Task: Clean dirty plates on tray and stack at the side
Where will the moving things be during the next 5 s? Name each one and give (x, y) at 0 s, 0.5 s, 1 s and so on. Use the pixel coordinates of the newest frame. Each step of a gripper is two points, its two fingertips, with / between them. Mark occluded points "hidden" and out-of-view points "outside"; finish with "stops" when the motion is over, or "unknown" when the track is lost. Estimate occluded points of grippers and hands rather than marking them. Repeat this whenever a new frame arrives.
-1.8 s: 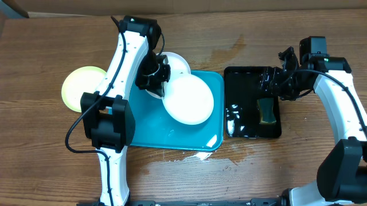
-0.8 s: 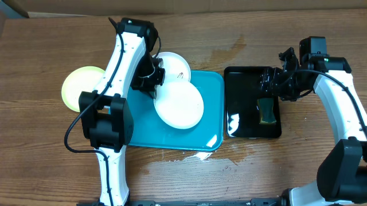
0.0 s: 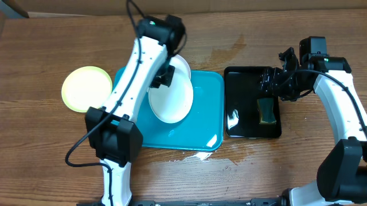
plain white plate: (171, 97) (175, 91) (194, 83) (196, 80) (179, 80) (138, 80) (98, 81) (85, 85) (87, 88) stops
robot's left gripper: (150, 87)/(150, 87) (163, 79)/(163, 79) (189, 75)/(190, 75) (195, 72)/(195, 72) (157, 68)/(157, 68) (74, 79)/(74, 79) (55, 88)/(55, 88) (46, 94)/(66, 80) (83, 79)/(95, 70) (137, 54)/(152, 53) (140, 64)/(152, 66)

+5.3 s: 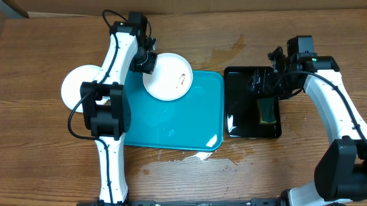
white plate with brown smear: (167, 77) (174, 82) (174, 82) (174, 82) (174, 82) (173, 81) stops
robot's left gripper: (144, 71)/(151, 72) (150, 85)/(152, 85) (153, 94)/(156, 94) (148, 79)/(153, 79) (141, 75)/(147, 75) (140, 75)/(147, 75) (140, 75)/(147, 75) (140, 70)/(150, 69) (144, 81)/(152, 80) (147, 86)/(149, 85) (145, 86)/(150, 85)
robot's right gripper: (248, 87)/(266, 91) (248, 88)/(267, 93) (245, 90)/(265, 95) (209, 129)/(214, 127) (205, 159)/(205, 159) (212, 154)/(212, 154) (215, 147)/(218, 146) (210, 112)/(229, 111) (236, 86)/(255, 90) (238, 85)/(258, 89) (240, 84)/(260, 88)

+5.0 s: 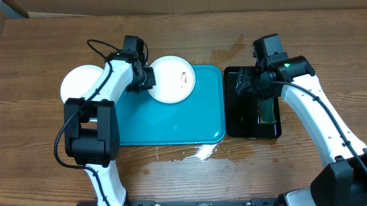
white plate with brown smear: (170, 80) (174, 89) (178, 99) stops
green and yellow sponge: (266, 111) (266, 111) (266, 111) (266, 111) (266, 111) (265, 111) (261, 112) (257, 113) stops
robot's left gripper: (145, 86)/(150, 85) (150, 98)/(150, 98) (154, 109)/(155, 109) (153, 112)/(160, 110) (152, 113)/(161, 110) (149, 116)/(166, 109) stops
robot's right gripper: (240, 84)/(260, 88) (240, 86)/(260, 89) (245, 96)/(266, 100) (253, 105)/(271, 109) (256, 107)/(268, 110) (259, 105)/(274, 109) (250, 109)/(259, 111) (242, 101)/(258, 104) (246, 103)/(264, 105) (246, 103)/(262, 105) (248, 105)/(260, 107)

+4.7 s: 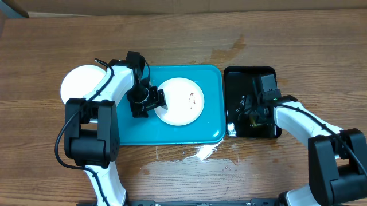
green and yellow sponge: (257, 114) (258, 115) (258, 115) (256, 113) (254, 112) (252, 108) (250, 104) (249, 104) (252, 101) (254, 97) (224, 91)
robot's left gripper: (148, 116)/(166, 109) (147, 116)/(167, 108) (150, 109)/(167, 103) (155, 106)/(160, 104) (156, 107)/(156, 106) (156, 106)/(156, 106) (151, 105)/(152, 105) stops
robot's right gripper: (252, 105)/(255, 105) (247, 107)/(266, 109) (247, 111)/(267, 113) (245, 112)/(263, 114) (253, 116)/(254, 116) (254, 103)/(254, 103) (251, 106)/(251, 106) (251, 104)/(251, 104) (253, 106)/(253, 106) (256, 97)/(257, 97) (224, 89)/(225, 89)

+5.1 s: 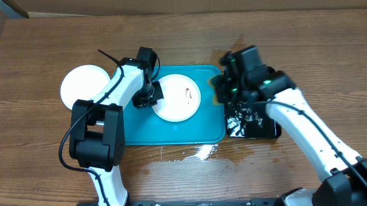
white plate with brown smear: (175, 98) (178, 103) (180, 106) (180, 106) (180, 106) (180, 106) (180, 106) (180, 105) (180, 103) stops
green and yellow sponge: (217, 90) (202, 94) (192, 99) (189, 104) (190, 108) (189, 108) (189, 108) (188, 107) (187, 103) (187, 95) (186, 85)
robot's right gripper: (216, 91)/(216, 91) (199, 98)/(199, 98) (196, 100)/(196, 100) (190, 105)/(195, 102) (189, 110)/(199, 104) (189, 116)/(194, 113) (193, 116)/(193, 116) (192, 117)/(192, 117) (194, 109)/(194, 109) (194, 99)/(194, 99) (193, 87)/(193, 87)

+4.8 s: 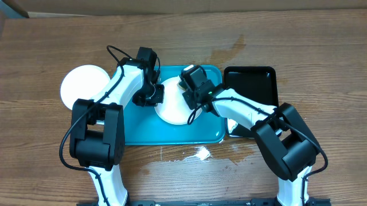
white plate with brown smear: (179, 100) (178, 103) (178, 105) stops
green and yellow sponge: (187, 89) (183, 76) (193, 52) (235, 79) (257, 97) (256, 101) (256, 101) (255, 102) stops
robot's right gripper: (194, 91)/(194, 91) (187, 81)/(187, 81) (202, 57)/(202, 57) (255, 85)/(255, 85) (250, 96)/(271, 100) (247, 92)/(268, 95) (249, 94)/(262, 95) (247, 92)/(261, 94) (248, 95)/(260, 97) (248, 99)/(260, 100) (248, 100)/(259, 101)

